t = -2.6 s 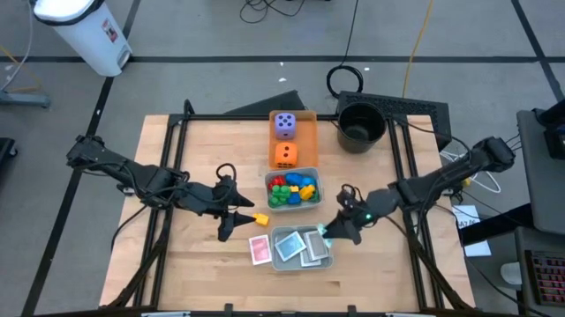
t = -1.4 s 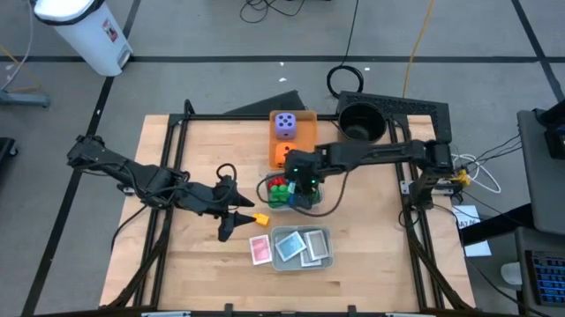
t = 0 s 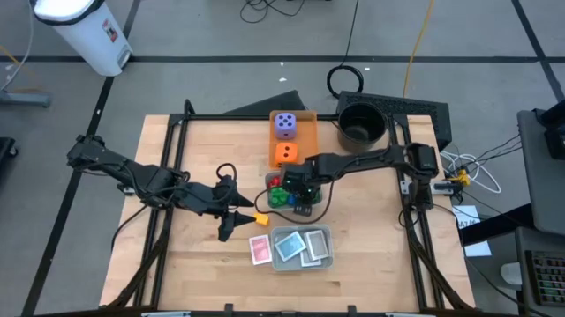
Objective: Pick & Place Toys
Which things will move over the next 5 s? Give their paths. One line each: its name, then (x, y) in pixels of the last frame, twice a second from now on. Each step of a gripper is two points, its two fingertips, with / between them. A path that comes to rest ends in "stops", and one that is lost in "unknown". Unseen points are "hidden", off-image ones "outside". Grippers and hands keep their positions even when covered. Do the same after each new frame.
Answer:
pink card deck: (260, 249) (260, 249) (260, 249) (260, 249) (259, 248) hidden (231, 234) stops
robot's left gripper: (256, 206)/(257, 220) (253, 218)/(255, 231) (252, 234)/(255, 248) (253, 236)/(256, 250) (247, 236)/(250, 249) (221, 218)/(226, 231) (216, 215)/(227, 224) (216, 228)/(230, 229) (215, 232)/(231, 232) (214, 230)/(236, 231) (216, 232)/(239, 233)
robot's right gripper: (297, 204)/(300, 193) (282, 189)/(285, 178) (286, 200)/(290, 187) (287, 203)/(291, 192) (288, 203)/(292, 193) (289, 203)/(293, 193) (292, 203)/(296, 193) (306, 202)/(308, 190) (317, 212)/(318, 200) (331, 207)/(332, 197) (333, 208)/(334, 199)

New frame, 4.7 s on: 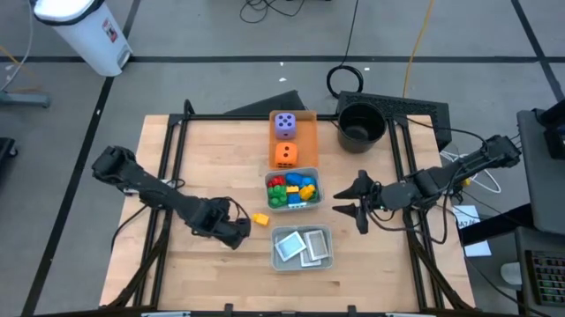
pink card deck: (231, 234) (231, 234) (231, 234) (231, 234) (231, 234) (231, 234) (231, 234) (231, 234) (231, 234) (231, 234) (243, 218)
robot's left gripper: (216, 230)/(240, 230) (217, 232)/(240, 233) (220, 233)/(243, 234) (218, 235)/(241, 234) (217, 237)/(240, 236) (218, 237)/(241, 236) (216, 239)/(239, 239) (216, 240)/(239, 239) (219, 244)/(242, 243) (223, 244)/(240, 243) (226, 231)/(243, 231)

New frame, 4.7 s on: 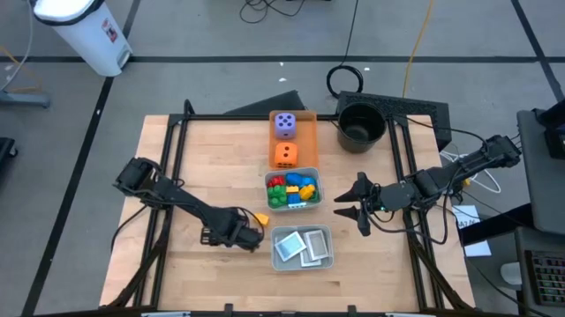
pink card deck: (231, 234) (251, 207) (276, 195) (282, 190) (283, 187) (284, 193) (280, 197) (279, 200) (279, 201) (279, 201) (284, 212)
robot's left gripper: (223, 243)/(241, 243) (238, 216)/(254, 216) (278, 206)/(285, 210) (284, 200)/(290, 207) (280, 190)/(290, 204) (272, 194)/(281, 211) (267, 194)/(275, 212) (265, 195)/(272, 213) (264, 196)/(271, 214) (260, 202)/(270, 221) (251, 176)/(262, 193)
robot's right gripper: (334, 212)/(334, 202) (333, 221)/(331, 211) (329, 219)/(325, 210) (321, 204)/(318, 199) (309, 194)/(307, 193) (300, 196)/(299, 196) (291, 195)/(291, 196) (286, 194)/(287, 197) (287, 195)/(287, 196) (287, 198)/(287, 199) (290, 208)/(290, 208)

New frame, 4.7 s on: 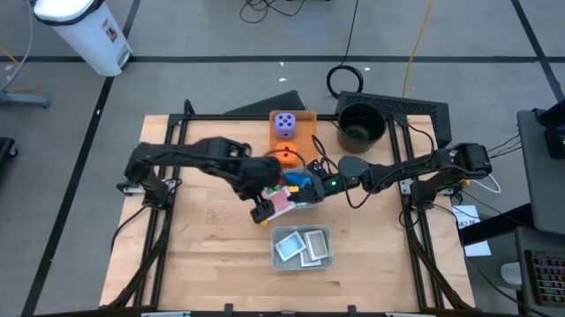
pink card deck: (279, 202) (286, 217) (293, 233) (295, 242) (294, 250) (294, 252) (292, 254) stops
robot's left gripper: (258, 196)/(268, 215) (247, 171)/(259, 187) (249, 167)/(262, 185) (256, 166)/(267, 184) (257, 165)/(269, 182) (257, 165)/(269, 182) (257, 165)/(269, 183) (257, 176)/(268, 195) (251, 207)/(259, 225) (242, 217)/(247, 235) (233, 206)/(236, 218)
robot's right gripper: (287, 198)/(288, 199) (295, 222)/(295, 222) (301, 232)/(302, 231) (302, 235)/(303, 233) (297, 245)/(298, 242) (298, 249)/(299, 246) (296, 250)/(298, 243) (291, 218)/(291, 211) (307, 193)/(303, 185) (309, 192)/(307, 184) (305, 173)/(306, 165)

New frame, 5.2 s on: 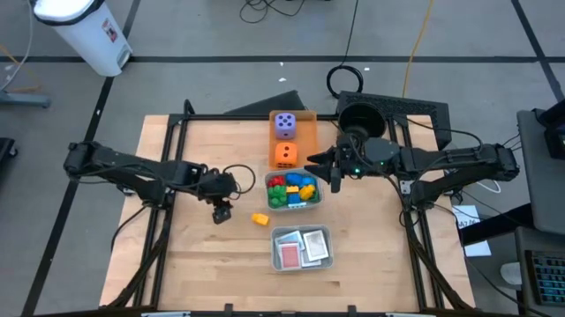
yellow toy brick: (260, 218) (260, 218) (260, 218) (260, 218) (260, 218) (260, 218) (260, 218) (262, 217) (262, 217) (257, 217) (253, 208)
robot's left gripper: (231, 197)/(234, 208) (245, 197)/(245, 210) (258, 205)/(256, 217) (259, 210)/(256, 222) (258, 211)/(256, 223) (260, 212)/(257, 223) (259, 213)/(257, 224) (260, 213)/(258, 224) (259, 215)/(258, 221) (254, 220)/(253, 225) (247, 210)/(247, 216)

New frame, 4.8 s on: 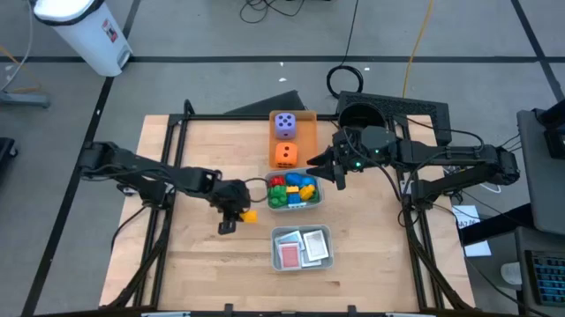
yellow toy brick: (248, 216) (260, 196) (271, 177) (272, 173) (281, 178) (281, 174) (281, 173) (281, 172) (286, 165) (298, 155) (298, 167)
robot's left gripper: (245, 216)/(244, 221) (264, 197)/(264, 203) (272, 184)/(271, 190) (274, 180)/(273, 185) (283, 184)/(282, 190) (283, 181)/(283, 187) (283, 181)/(283, 187) (284, 178)/(283, 185) (284, 181)/(281, 193) (283, 180)/(280, 192) (264, 153)/(259, 166)
robot's right gripper: (306, 171)/(307, 163) (292, 184)/(292, 176) (280, 186)/(279, 176) (276, 179)/(277, 169) (277, 179)/(276, 169) (277, 181)/(276, 172) (277, 181)/(276, 175) (277, 181)/(276, 175) (282, 171)/(280, 165) (297, 158)/(297, 151) (295, 182)/(295, 175)

